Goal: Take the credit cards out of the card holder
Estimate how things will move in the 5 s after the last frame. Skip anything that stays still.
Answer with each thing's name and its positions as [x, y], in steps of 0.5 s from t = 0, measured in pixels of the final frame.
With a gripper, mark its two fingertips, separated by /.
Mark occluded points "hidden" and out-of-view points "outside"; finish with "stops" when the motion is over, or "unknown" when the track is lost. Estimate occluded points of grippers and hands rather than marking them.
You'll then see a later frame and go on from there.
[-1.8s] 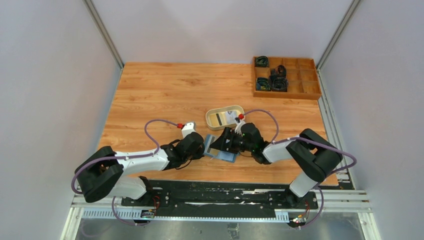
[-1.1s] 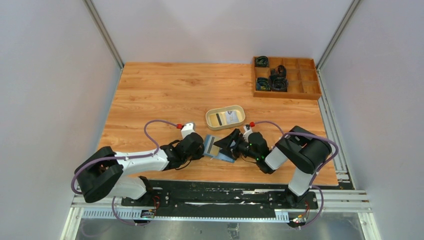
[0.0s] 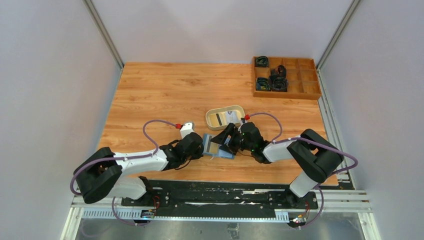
gold card with black stripe: [213, 146] [212, 146] [211, 145] [209, 145] [207, 146] [208, 147] [208, 147] [212, 148] [216, 149] [220, 148] [219, 132]
robot's right gripper: [211, 140]/[219, 147] [212, 141]/[219, 148] [209, 140]/[216, 147] [206, 139]/[212, 146] [202, 142]/[208, 148] [200, 142]/[206, 148] [201, 144]/[207, 150] [206, 145]/[212, 151] [213, 151]/[214, 152] [218, 155]/[218, 155] [218, 129]/[218, 129]

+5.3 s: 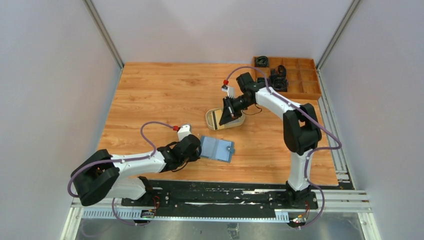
robot's right gripper: [220, 124]/[220, 124] [217, 119]/[217, 119] [219, 123]/[219, 123] [218, 122]/[218, 122] [217, 121]/[220, 121] [221, 116]/[226, 115] [208, 138]/[217, 132] [201, 142]/[211, 137] [203, 145]/[213, 139] [211, 146]/[222, 141] [194, 140]/[205, 136]

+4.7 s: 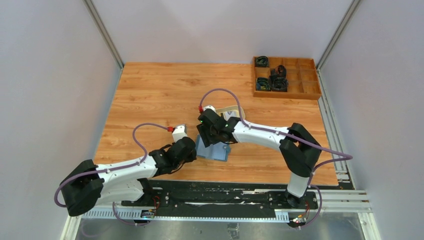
blue card holder: [213, 149] [213, 150] [213, 152] [213, 153] [209, 151] [205, 150] [203, 149] [202, 156] [201, 168] stops
silver card: [205, 147] [206, 148] [206, 149] [205, 150] [201, 150] [197, 149] [196, 149] [197, 153] [200, 160] stops
robot's left gripper: [195, 151]/[195, 151] [194, 151]/[194, 151] [194, 151]/[194, 151] [194, 151]/[194, 151] [191, 152]/[191, 152] [187, 153]/[187, 153] [186, 153]/[186, 153] [183, 153]/[183, 153] [177, 153]/[177, 153] [179, 153]/[179, 153] [190, 158]/[193, 157]
robot's right gripper: [205, 143]/[216, 138] [195, 142]/[206, 138] [198, 138]/[209, 134] [198, 142]/[209, 138] [196, 144]/[207, 140] [192, 143]/[203, 140] [186, 144]/[197, 140] [189, 147]/[200, 143] [202, 154]/[213, 149] [204, 157]/[215, 152] [201, 160]/[210, 157]

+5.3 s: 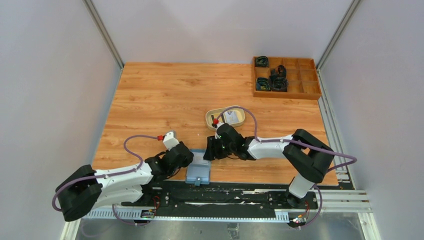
blue card holder: [199, 167] [199, 166] [196, 152] [204, 153] [209, 157] [212, 159] stops
silver card: [200, 160] [198, 158] [192, 146] [200, 148] [204, 152] [207, 155] stops
robot's left gripper: [190, 156]/[194, 154] [187, 157]/[192, 154] [184, 158]/[191, 155] [178, 152]/[193, 149] [183, 150]/[197, 150] [198, 151]/[203, 152] [200, 149]/[203, 149] [201, 150]/[203, 150] [202, 152]/[203, 153] stops
robot's right gripper: [203, 159]/[209, 157] [206, 153]/[206, 153] [193, 137]/[193, 137] [202, 138]/[202, 138] [207, 142]/[207, 142] [208, 144]/[208, 144] stops

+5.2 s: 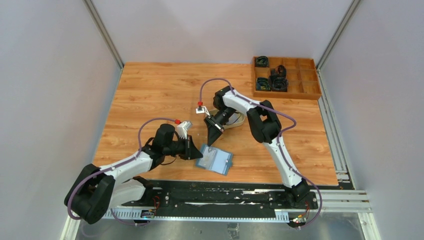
blue card holder: [214, 160] [210, 155] [207, 153] [207, 152] stops
silver card: [207, 157] [203, 154] [200, 154] [201, 153] [201, 151] [201, 150] [201, 150] [203, 150] [207, 151] [215, 144] [225, 131]
robot's left gripper: [203, 155]/[203, 155] [198, 152]/[198, 152] [193, 152]/[193, 152] [194, 152]/[194, 152] [194, 151]/[194, 151] [194, 149]/[194, 149] stops
robot's right gripper: [208, 145]/[208, 145] [207, 140]/[211, 133] [199, 145]/[209, 144] [196, 145]/[206, 145] [198, 150]/[209, 150] [197, 147]/[206, 151] [199, 145]/[207, 154] [205, 155]/[206, 156] [210, 157]/[210, 157] [222, 153]/[222, 153] [232, 128]/[232, 128]

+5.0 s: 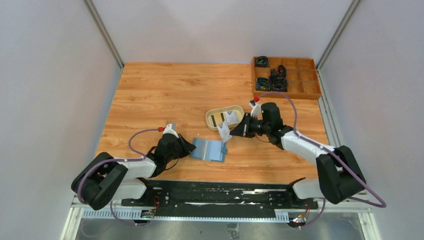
silver card: [225, 132] [231, 114] [231, 115] [231, 115] [231, 115] [231, 116] [231, 116] hidden hidden [231, 116] [231, 116]
robot's right gripper: [230, 133]/[230, 133] [239, 112]/[239, 112] [237, 115]/[237, 115] [237, 117]/[237, 117] [237, 114]/[237, 114] [237, 108]/[241, 110] [220, 107]/[230, 104] [214, 143]/[223, 140] [212, 143]/[222, 140] [194, 141]/[205, 136] [195, 148]/[207, 140]

